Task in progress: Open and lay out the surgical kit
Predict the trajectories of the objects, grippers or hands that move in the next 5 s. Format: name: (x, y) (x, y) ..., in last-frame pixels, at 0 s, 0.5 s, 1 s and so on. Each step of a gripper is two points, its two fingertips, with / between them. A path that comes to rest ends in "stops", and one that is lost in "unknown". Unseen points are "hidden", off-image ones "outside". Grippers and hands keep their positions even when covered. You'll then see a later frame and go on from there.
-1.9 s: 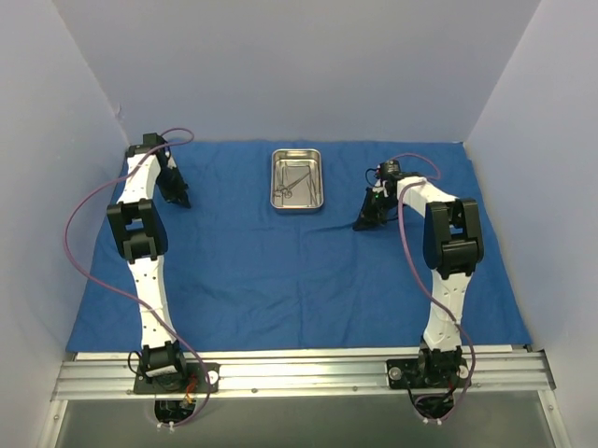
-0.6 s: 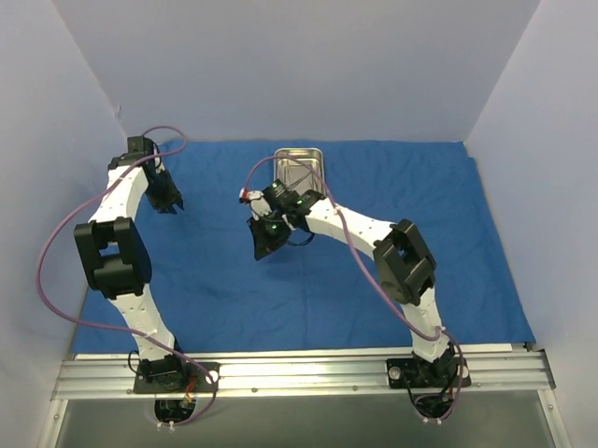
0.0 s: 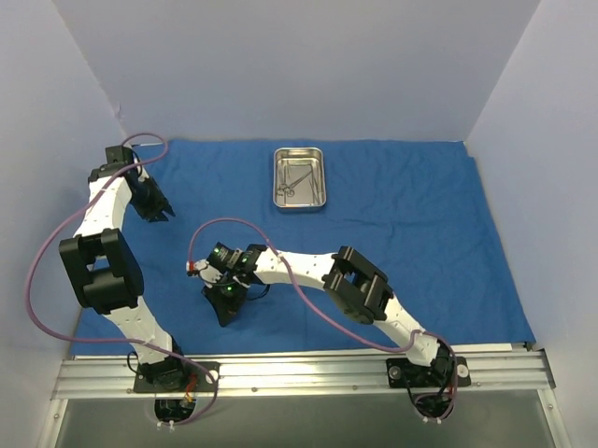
robot's left gripper: (168, 220)/(174, 215) (171, 221)/(177, 217) (201, 220)/(207, 217) (203, 220)/(212, 214) (197, 197)/(224, 189) (182, 210)/(207, 198) (190, 219)/(211, 208) (190, 222)/(211, 211) (190, 223)/(210, 212) (193, 222)/(213, 211) (199, 219)/(218, 207)
robot's right gripper: (222, 325)/(222, 325) (235, 295)/(235, 295) (391, 210)/(391, 210) (411, 231)/(411, 232) (374, 164)/(402, 173) (330, 167)/(356, 173) (313, 182)/(335, 185) (317, 192)/(327, 193) (320, 191)/(321, 191) (321, 192)/(322, 192) (330, 199)/(330, 199)

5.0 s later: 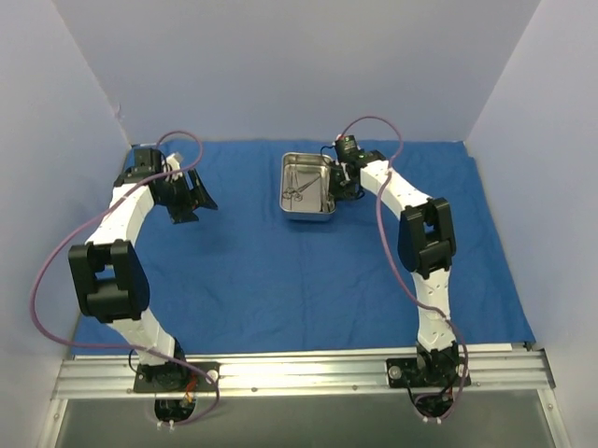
steel instrument tray: (307, 186) (355, 206) (389, 218) (424, 229) stops
steel tweezers: (322, 191) (356, 209) hidden hidden hidden (436, 245) stops
steel surgical scissors: (303, 189) (351, 205) (384, 212) (418, 219) stops
steel ring-handled forceps: (325, 193) (359, 211) hidden hidden hidden (435, 242) stops
robot's left gripper: (199, 219)/(218, 207) (210, 222)/(228, 211) (212, 220)/(230, 209) (213, 221)/(231, 210) (217, 226)/(234, 215) (220, 236)/(237, 226) (211, 221)/(230, 213) (210, 223)/(227, 215) (211, 220)/(228, 212) (217, 221)/(234, 214) (235, 218)/(249, 208)
robot's right gripper: (330, 199)/(331, 199) (386, 228)/(387, 228) (416, 236)/(417, 236) (421, 255)/(422, 256) (417, 240)/(424, 259) (429, 202)/(438, 216) (424, 220)/(435, 236) (428, 219)/(436, 227) (433, 223)/(435, 224) (438, 229)/(438, 229) (428, 197)/(430, 199)

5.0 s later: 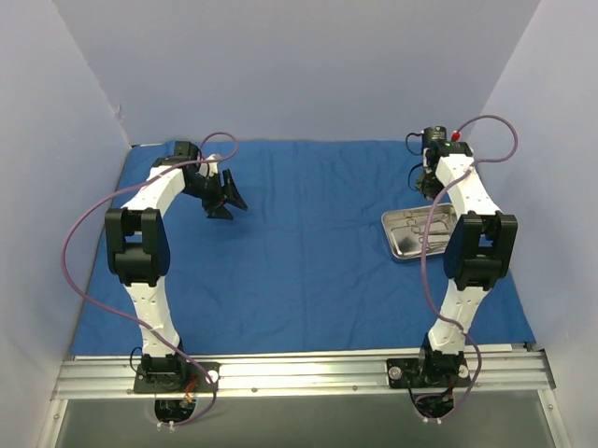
steel tweezers: (437, 245) (437, 245) (437, 245) (437, 245) (438, 243) (438, 241) (413, 223) (320, 198) (302, 204) (298, 205) (291, 206)
robot's left gripper: (233, 218)/(248, 208) (242, 215)/(257, 209) (242, 215)/(257, 208) (239, 214)/(253, 208) (235, 213)/(248, 206) (234, 213)/(247, 206) (253, 222)/(265, 213) (281, 204)/(291, 197) (292, 203)/(304, 199) (291, 205)/(302, 203) (296, 205)/(296, 205)
robot's right gripper: (427, 197)/(428, 198) (441, 213)/(448, 220) (438, 233)/(443, 239) (437, 231)/(443, 238) (441, 231)/(447, 238) (444, 233)/(444, 234) (424, 210)/(425, 210) (319, 180)/(320, 181) (300, 189)/(301, 189) (297, 190)/(298, 190) (292, 192)/(294, 192)

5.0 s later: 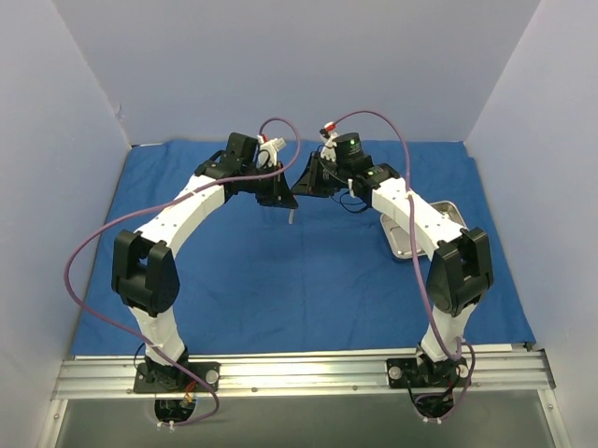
steel tweezers: (292, 206) (279, 203) (272, 214) (257, 211) (222, 196) (215, 192) (220, 193) stops
robot's left gripper: (297, 205)/(297, 205) (279, 199)/(280, 199) (279, 216)/(279, 216) (261, 213)/(261, 213) (205, 193)/(205, 193) (219, 193)/(219, 193) (219, 194)/(224, 188) (220, 195)/(227, 186) (214, 186)/(225, 176) (214, 185)/(224, 176) (214, 191)/(223, 182)
robot's right gripper: (293, 191)/(294, 192) (333, 171)/(352, 180) (406, 190)/(422, 203) (403, 196)/(419, 209) (402, 197)/(418, 209) (400, 200)/(416, 212) (399, 200)/(415, 212) (399, 199)/(415, 211) (399, 193)/(414, 205) stops

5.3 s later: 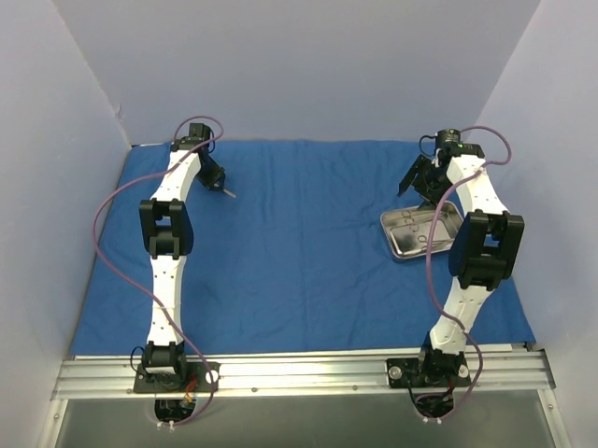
steel tweezers: (221, 190) (227, 189) (237, 188) (256, 187) (262, 183) (265, 183) (270, 182) (271, 181) (274, 184) (277, 193) (278, 206)
robot's left gripper: (217, 189)/(222, 184) (220, 187)/(220, 187) (234, 180)/(234, 180) (257, 190)/(257, 190) (261, 178)/(261, 178) (264, 176)/(264, 176) (270, 176)/(270, 176) (270, 176)/(270, 173) (236, 191)/(243, 176) (174, 225)/(201, 210) (185, 240)/(211, 225)
robot's right gripper: (401, 196)/(416, 208) (399, 194)/(414, 204) (312, 171)/(327, 175) (267, 187)/(278, 190) (269, 197)/(275, 201) (272, 186)/(275, 190) (270, 187)/(271, 189) (271, 189)/(271, 189) (274, 188)/(274, 188) (273, 207)/(273, 207) (275, 208)/(275, 208)

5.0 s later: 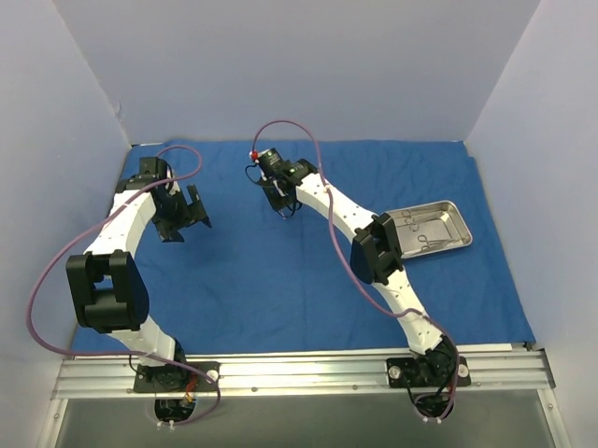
robot's left gripper: (184, 241)/(210, 226) (187, 237)/(212, 222) (186, 238)/(211, 223) (183, 238)/(209, 222) (185, 241)/(209, 225) (193, 229)/(215, 213) (197, 213)/(218, 199) (190, 225)/(208, 211) stops
robot's right gripper: (275, 208)/(276, 208) (273, 214)/(273, 214) (275, 216)/(276, 216) (280, 219)/(284, 217) (276, 208)/(287, 204) (396, 161)/(405, 167) (438, 208)/(444, 215) (434, 235)/(438, 241) (433, 242)/(438, 248) (433, 244)/(437, 250) (435, 234)/(435, 235)

